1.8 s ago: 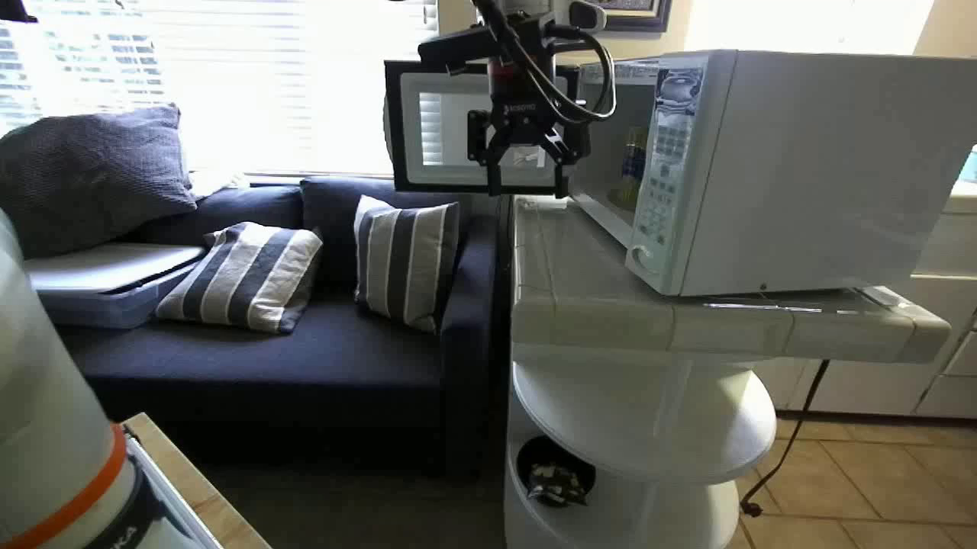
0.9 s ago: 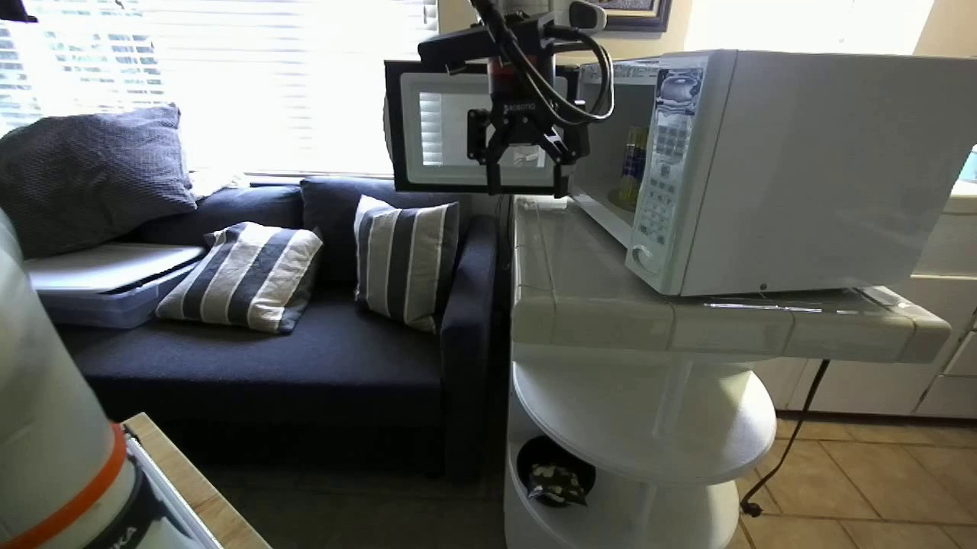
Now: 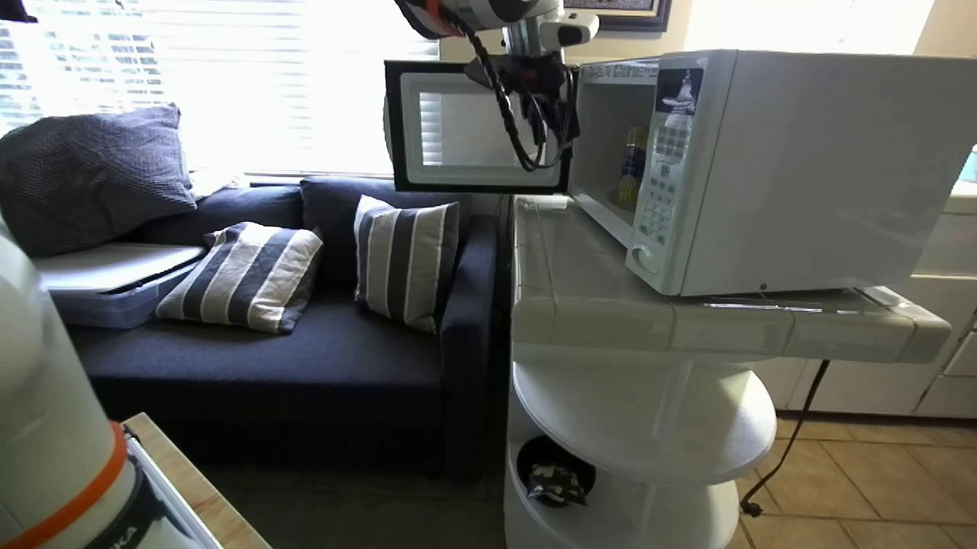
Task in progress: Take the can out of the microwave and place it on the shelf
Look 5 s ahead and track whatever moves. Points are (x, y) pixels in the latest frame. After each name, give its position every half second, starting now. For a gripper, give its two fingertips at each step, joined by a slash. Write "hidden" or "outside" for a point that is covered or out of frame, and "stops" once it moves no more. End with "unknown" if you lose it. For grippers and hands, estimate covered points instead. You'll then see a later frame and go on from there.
yellow and blue can: (633, 165) (633, 165) (633, 165) (633, 165) (633, 165) (633, 165) (633, 165) (633, 165) (633, 165) (625, 164) (607, 164)
gripper: (566, 158)/(541, 144) (581, 165)/(560, 151) (585, 162)/(564, 148) (604, 162)/(585, 151) (610, 164)/(591, 157) (624, 157)/(603, 155) (634, 145)/(611, 145) (645, 142)/(622, 143) (649, 150)/(630, 149) (647, 151)/(632, 150) (626, 148)/(615, 147)

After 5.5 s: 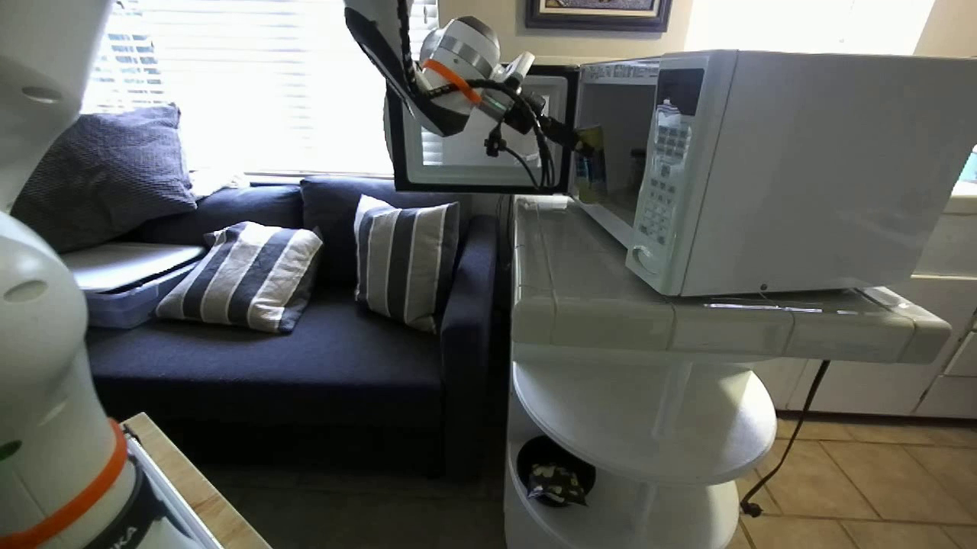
yellow and blue can: (591, 163) (576, 174) (568, 188) (570, 195) (571, 195) (571, 195) (572, 194) (572, 194) (571, 194) (552, 191) (508, 191)
gripper: (592, 151)/(585, 150) (578, 160)/(573, 157) (568, 176)/(565, 172) (574, 181)/(569, 178) (575, 177)/(567, 172) (578, 175)/(568, 174) (579, 178)/(568, 176) (578, 179)/(571, 176) (584, 176)/(579, 173) (565, 175)/(561, 172) (517, 173)/(517, 170)

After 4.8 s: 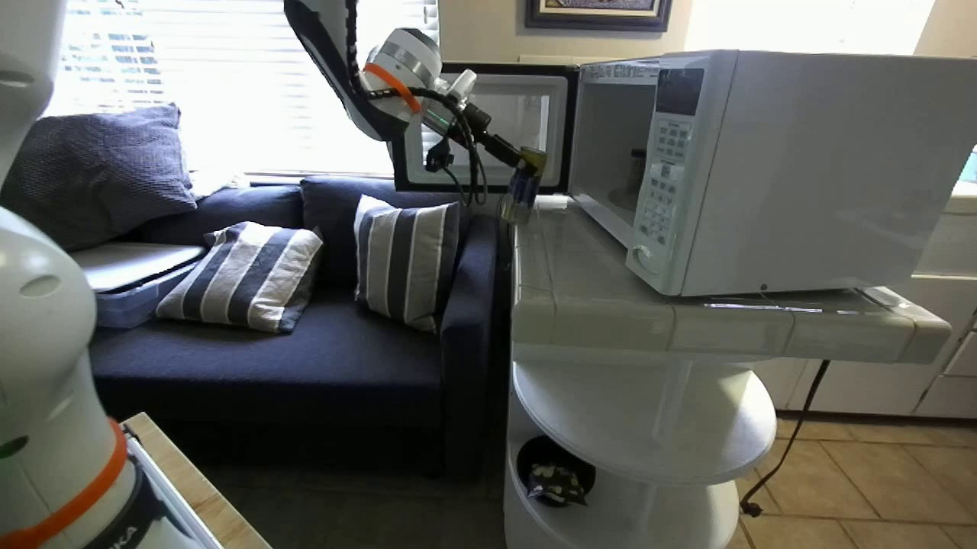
yellow and blue can: (524, 186) (487, 201) (485, 236) (482, 240) (464, 251) (447, 284) (476, 302) (494, 327) (496, 340) (497, 342) (508, 354)
gripper: (536, 171)/(534, 168) (499, 184)/(500, 181) (496, 222)/(500, 218) (490, 225)/(494, 222) (476, 235)/(481, 231) (448, 272)/(455, 266) (482, 287)/(486, 280) (503, 307)/(502, 301) (504, 325)/(501, 318) (503, 325)/(500, 318) (514, 340)/(510, 328)

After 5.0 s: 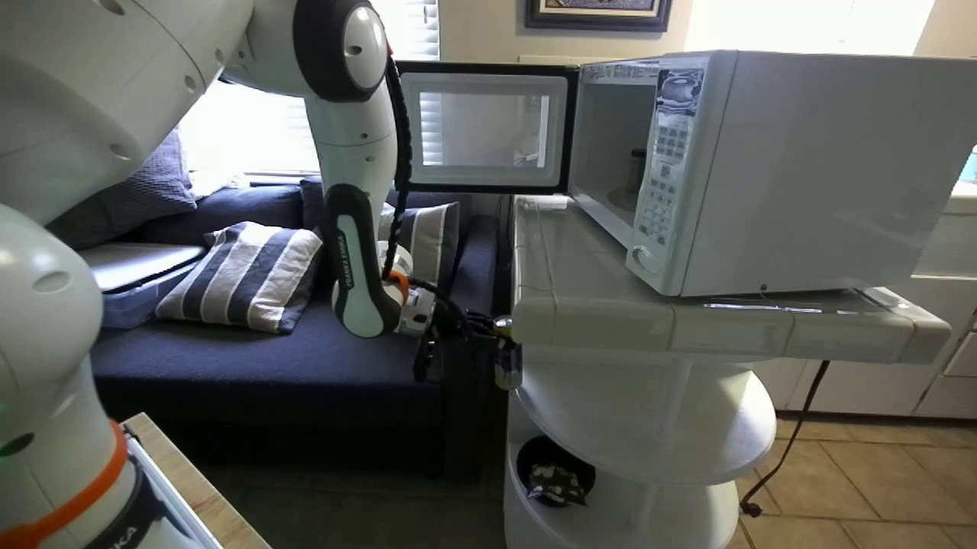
yellow and blue can: (508, 354) (529, 339) (542, 332) (539, 344) (539, 347) stops
gripper: (514, 340)/(510, 328) (533, 329)/(528, 316) (549, 325)/(542, 312) (548, 338)/(541, 324) (547, 344)/(539, 330) (553, 344)/(545, 330) (553, 344)/(540, 323) (542, 346)/(527, 325) (522, 347)/(508, 327) (501, 353)/(489, 332) (470, 338)/(457, 316)

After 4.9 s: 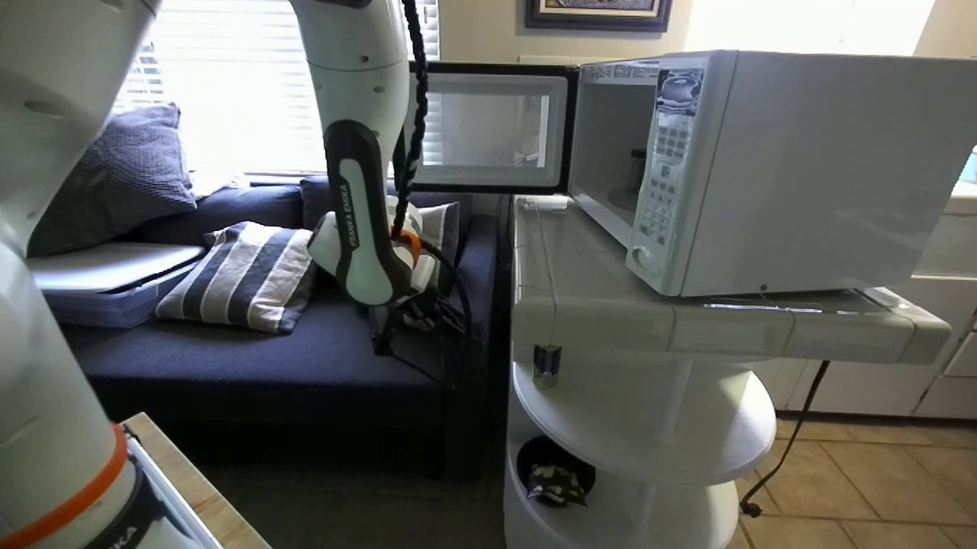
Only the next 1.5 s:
gripper: (475, 340)/(463, 318) (443, 322)/(428, 299) (433, 289)/(415, 264) (471, 223)/(451, 205)

